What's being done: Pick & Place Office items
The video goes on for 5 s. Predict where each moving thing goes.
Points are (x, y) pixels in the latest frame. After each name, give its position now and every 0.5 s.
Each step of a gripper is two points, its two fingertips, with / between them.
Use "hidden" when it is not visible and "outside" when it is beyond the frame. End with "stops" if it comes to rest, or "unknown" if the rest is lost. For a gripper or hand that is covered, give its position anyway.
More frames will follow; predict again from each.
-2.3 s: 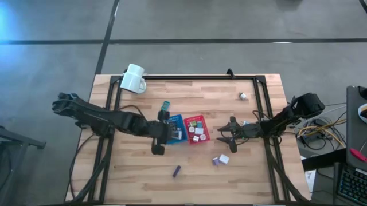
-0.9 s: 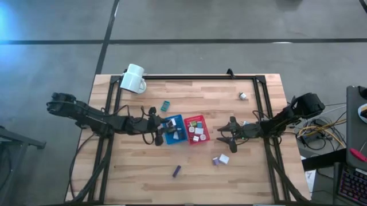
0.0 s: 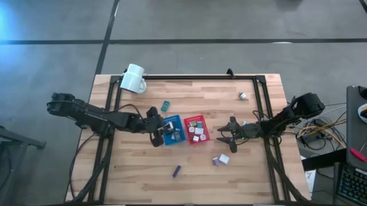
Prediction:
robot's left gripper: (167, 124)/(168, 129) (167, 124)/(168, 130) (169, 127)/(170, 133) (179, 143)/(177, 150) (163, 158)/(162, 166) (155, 157)/(154, 164) (156, 158)/(155, 165) (162, 158)/(162, 165) stops
robot's right gripper: (216, 138)/(217, 131) (216, 138)/(217, 131) (216, 138)/(217, 131) (216, 139)/(216, 131) (218, 147)/(216, 139) (221, 153)/(219, 143) (225, 155)/(223, 148) (234, 155)/(232, 149) (242, 152)/(240, 148) (237, 158)/(235, 154) (231, 161)/(229, 155)

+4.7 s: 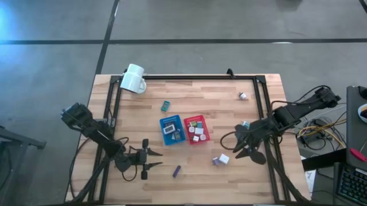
robot's right gripper: (236, 158)/(234, 154) (229, 164)/(228, 157) (225, 160)/(225, 152) (227, 159)/(228, 152) (223, 162)/(225, 155) (226, 164)/(227, 157) (225, 165)/(227, 156) (226, 167)/(228, 157) (222, 164)/(224, 156) (220, 161)/(221, 155) (214, 147)/(215, 141)

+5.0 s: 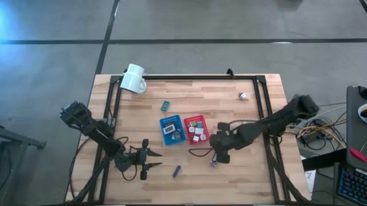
white charger: hidden hidden (208, 128) (196, 126) (194, 127) (194, 128) (199, 130) (203, 131) stops
robot's left gripper: (162, 157)/(162, 164) (165, 157)/(164, 164) (166, 153)/(166, 160) (166, 153)/(166, 160) (165, 153)/(165, 160) (163, 151)/(163, 158) (161, 150)/(161, 157) (161, 149)/(161, 157) (157, 143)/(157, 151) stops
robot's right gripper: (214, 147)/(215, 141) (211, 142)/(210, 135) (209, 134)/(209, 127) (191, 129)/(191, 123) (198, 130)/(198, 124) (200, 130)/(201, 124) (204, 137)/(205, 130) (198, 138)/(199, 126) (213, 155)/(211, 140) (233, 162)/(224, 148) (238, 158)/(229, 144)

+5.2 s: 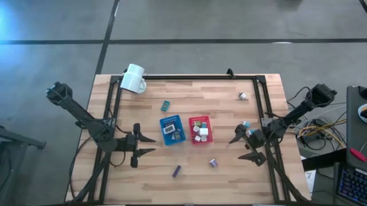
robot's left gripper: (156, 142)/(156, 149) (156, 142)/(156, 149) (156, 142)/(156, 149) (156, 142)/(156, 149) (156, 140)/(156, 147) (156, 138)/(156, 145) (156, 137)/(156, 145) (155, 129)/(157, 138) (157, 142)/(157, 147) (161, 148)/(162, 153) (171, 159)/(174, 163)
robot's right gripper: (238, 158)/(229, 144) (236, 156)/(229, 141) (236, 156)/(229, 142) (234, 153)/(230, 145) (230, 147)/(229, 146) (219, 144)/(218, 139) (211, 143)/(211, 134) (211, 142)/(211, 133) (220, 149)/(219, 141) (229, 151)/(227, 144) (231, 149)/(229, 142)

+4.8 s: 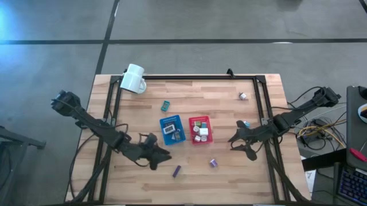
long dark purple eraser: (177, 171) (177, 171) hidden hidden hidden hidden hidden (189, 161) (187, 145) (171, 128) (172, 128)
robot's left gripper: (170, 153)/(171, 157) (169, 166)/(173, 171) (170, 169)/(175, 173) (171, 167)/(177, 170) (170, 174)/(176, 177) (175, 175)/(179, 178) (177, 174)/(178, 175) (189, 166)/(190, 168) (182, 142)/(182, 144) (164, 129)/(164, 131) (163, 120)/(164, 124)
robot's right gripper: (230, 149)/(228, 142) (230, 148)/(228, 141) (230, 148)/(228, 140) (230, 147)/(228, 140) (229, 147)/(228, 140) (229, 147)/(228, 139) (229, 146)/(228, 139) (228, 146)/(227, 139) (227, 145)/(225, 138) (224, 146)/(222, 139) (215, 140)/(215, 133)

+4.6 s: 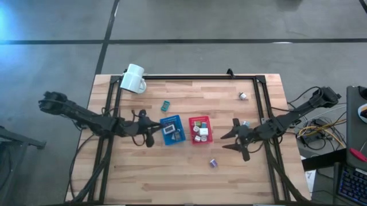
long dark purple eraser: (168, 124) (173, 129) (178, 134) stops
robot's left gripper: (162, 126)/(163, 128) (163, 122)/(164, 125) (164, 131)/(165, 134) (164, 136)/(164, 139) (163, 137)/(163, 140) (162, 140)/(162, 142) stops
robot's right gripper: (222, 146)/(221, 139) (214, 140)/(214, 132) (216, 146)/(216, 139) (221, 160)/(219, 154) (218, 164)/(219, 157) (215, 168)/(216, 161) (213, 168)/(214, 161) (215, 165)/(216, 158) (218, 164)/(219, 157) stops

